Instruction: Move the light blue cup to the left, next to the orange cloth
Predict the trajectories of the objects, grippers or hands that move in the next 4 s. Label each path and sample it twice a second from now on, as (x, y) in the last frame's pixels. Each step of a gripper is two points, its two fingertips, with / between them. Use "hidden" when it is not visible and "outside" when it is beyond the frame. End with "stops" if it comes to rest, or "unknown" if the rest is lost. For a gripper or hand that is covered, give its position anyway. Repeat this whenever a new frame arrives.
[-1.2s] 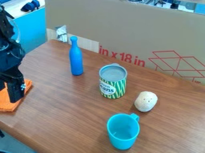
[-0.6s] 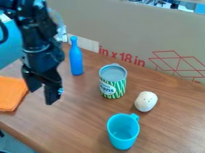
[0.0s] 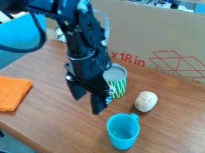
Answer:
light blue cup: (123, 131) (123, 131) (123, 131) (122, 132) (120, 132) (110, 131) (73, 113) (48, 105) (47, 103)
black robot gripper: (77, 100)/(96, 114) (91, 110)/(110, 126) (93, 113)/(111, 128) (97, 117)/(110, 128) (103, 121)/(108, 126) (94, 118)/(98, 123) (59, 101)/(62, 106) (35, 95)/(38, 98) (35, 94)/(37, 97)

